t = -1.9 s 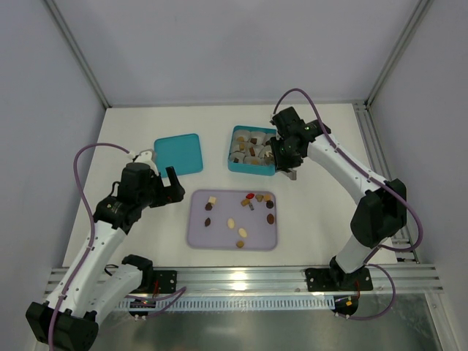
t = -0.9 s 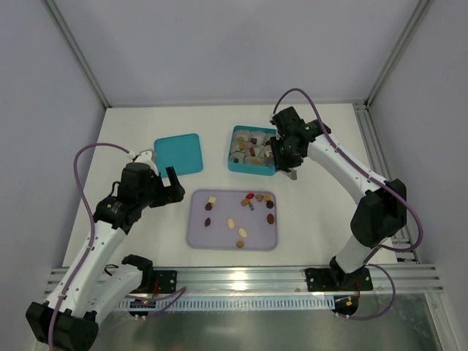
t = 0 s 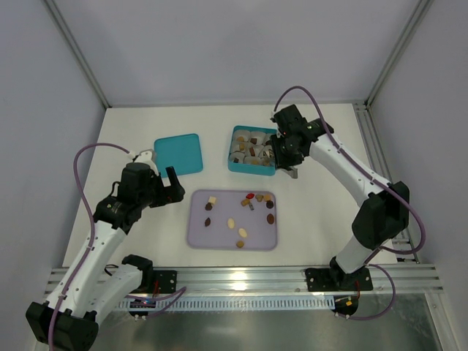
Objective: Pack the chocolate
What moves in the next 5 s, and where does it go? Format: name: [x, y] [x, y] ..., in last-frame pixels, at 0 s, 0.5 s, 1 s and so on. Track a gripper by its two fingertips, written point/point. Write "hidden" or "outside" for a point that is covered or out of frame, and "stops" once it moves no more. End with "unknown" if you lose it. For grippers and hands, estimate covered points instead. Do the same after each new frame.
teal square lid: [178, 155] [178, 155] [178, 155] [178, 155] [178, 155] [178, 155] [178, 155] [178, 155] [180, 154] [185, 152] [189, 157]
metal tongs: [282, 160] [316, 143] [315, 146] [315, 149] [316, 154] stops
robot's left gripper: [159, 195]/[184, 190] [159, 194]/[183, 189] [159, 194]/[183, 189] [159, 194]/[183, 189] [159, 194]/[183, 189] [160, 195]/[184, 190] [151, 172]/[176, 164] [151, 165]/[165, 159] [152, 161]/[158, 159] [163, 158]/[163, 158] [166, 164]/[166, 164]
robot's right gripper: [277, 167]/[285, 166] [308, 146]/[317, 148] [311, 146]/[320, 150] [307, 149]/[322, 154] [307, 156]/[324, 161] [306, 159]/[325, 165] [283, 137]/[303, 141] [251, 139]/[269, 140] [235, 141]/[252, 141] [213, 137]/[228, 137] [201, 137]/[215, 135]

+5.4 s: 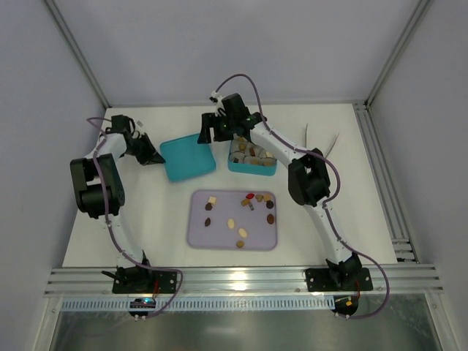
teal square lid: [188, 157] [186, 153] [187, 150] [195, 146] [204, 139] [210, 134] [210, 135] [212, 137] [220, 132] [242, 119] [247, 120]
robot's left gripper: [165, 161]/[165, 161] [162, 158]/[162, 158] [163, 156]/[163, 156] [161, 154]/[165, 151] [162, 144]/[182, 140] [204, 151]/[225, 165] [210, 144]/[222, 158] [216, 145]/[217, 147] [219, 145]/[220, 146] [240, 123]/[241, 123] [245, 119]/[245, 119]
robot's right gripper: [198, 141]/[213, 139] [199, 146]/[213, 144] [197, 153]/[205, 155] [198, 142]/[198, 143] [208, 135]/[209, 136] [223, 135]/[223, 136] [224, 135]/[225, 136] [227, 139]/[228, 140] [235, 121]/[245, 137] [284, 101]/[291, 119] [285, 121]/[297, 136]

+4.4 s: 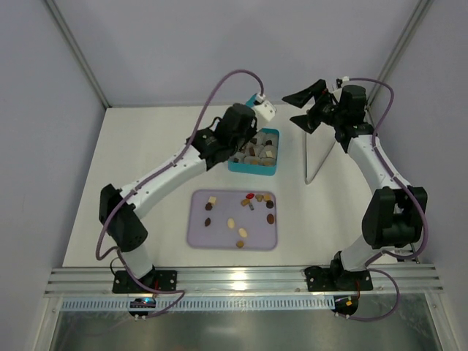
teal square lid: [242, 119] [246, 118] [257, 128] [257, 130] [256, 138] [254, 142] [252, 144] [248, 143] [244, 142] [241, 142] [238, 142]
teal chocolate box: [253, 151] [253, 151] [253, 151] [253, 151] [253, 151] [252, 151] [252, 151] [252, 151] [249, 151] [243, 151] [240, 152]
robot's left gripper: [239, 128]/[240, 129] [242, 116]/[243, 116] [249, 125]/[249, 125] [249, 127]/[250, 126] [249, 134]/[249, 133] [246, 136]/[246, 135] [244, 142]/[245, 137] [237, 143]/[241, 135] [231, 145]/[237, 139] [228, 147]/[235, 141] [223, 148]/[230, 141]
robot's right gripper: [283, 100]/[290, 118] [285, 121]/[297, 136] [278, 125]/[291, 138] [270, 127]/[285, 139] [265, 131]/[280, 143] [264, 133]/[279, 144] [263, 135]/[278, 145] [263, 136]/[278, 147] [262, 138]/[277, 148] [259, 140]/[275, 150] [259, 141]/[274, 150]

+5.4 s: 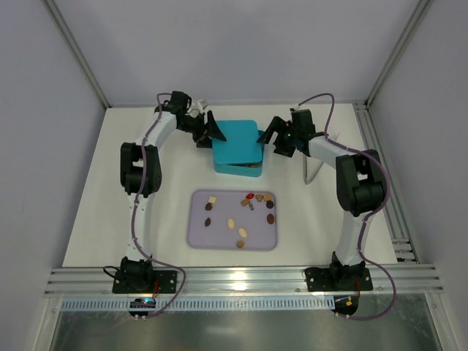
teal square lid: [237, 142] [237, 143] [237, 143] [237, 143] [237, 143] [238, 144] [239, 146] [239, 147] [238, 151] stops
robot's left gripper: [218, 146]/[226, 140] [213, 150]/[222, 144] [208, 144]/[218, 139] [209, 146]/[220, 142] [213, 143]/[224, 140] [215, 141]/[227, 139] [217, 140]/[230, 140] [219, 141]/[231, 142] [214, 147]/[230, 149] [215, 151]/[233, 152] [214, 158]/[232, 157]
robot's right gripper: [258, 141]/[273, 150] [256, 142]/[271, 151] [251, 141]/[266, 148] [251, 141]/[267, 148] [251, 141]/[267, 146] [248, 142]/[265, 147] [247, 142]/[264, 146] [247, 143]/[263, 146] [244, 143]/[261, 147] [244, 143]/[262, 148] [246, 151]/[264, 156]

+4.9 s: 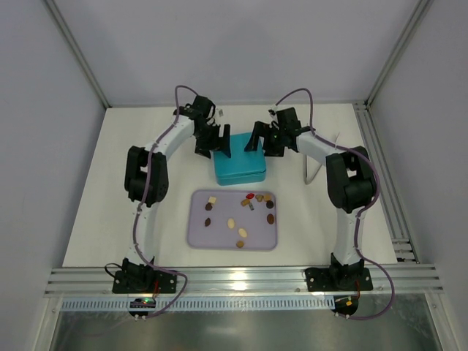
robot's left gripper: [213, 157]/[231, 156] [218, 161]/[235, 159] [220, 167]/[238, 167] [214, 160]/[233, 159] [212, 152]/[229, 149] [211, 151]/[230, 150] [203, 136]/[223, 134] [208, 137]/[226, 133] [211, 137]/[227, 133] [213, 136]/[227, 132] [214, 135]/[226, 132]
robot's right gripper: [246, 150]/[263, 154] [247, 154]/[264, 159] [251, 155]/[265, 159] [250, 158]/[262, 162] [248, 163]/[256, 167] [255, 150]/[268, 159] [252, 137]/[265, 145] [251, 139]/[264, 148] [250, 138]/[262, 146] [251, 135]/[260, 142] [250, 134]/[259, 139]

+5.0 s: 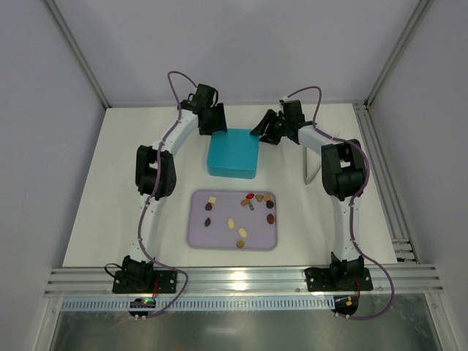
teal square lid: [233, 149] [233, 149] [231, 151] [228, 155] [228, 160] [228, 161] [227, 162] [223, 166] stops
teal chocolate box: [233, 154] [232, 154] [230, 156] [228, 159] [228, 164] [228, 165] [227, 165] [223, 169] stops
lilac tray of chocolates: [233, 219] [233, 219] [233, 219] [233, 219] [233, 220] [233, 220] [232, 221] [230, 231] stops
robot's left gripper: [214, 135]/[227, 132] [214, 134]/[225, 132] [213, 135]/[223, 133] [211, 140]/[221, 138] [210, 146]/[228, 144] [205, 149]/[223, 146] [202, 145]/[218, 141] [204, 146]/[221, 144] [198, 149]/[217, 145] stops
robot's right gripper: [251, 134]/[259, 140] [251, 134]/[258, 139] [250, 136]/[256, 140] [247, 146]/[254, 149] [247, 153]/[255, 157] [248, 148]/[258, 152] [248, 140]/[258, 143] [253, 157]/[266, 160] [260, 146]/[273, 151] [248, 157]/[260, 161] [247, 161]/[255, 164]

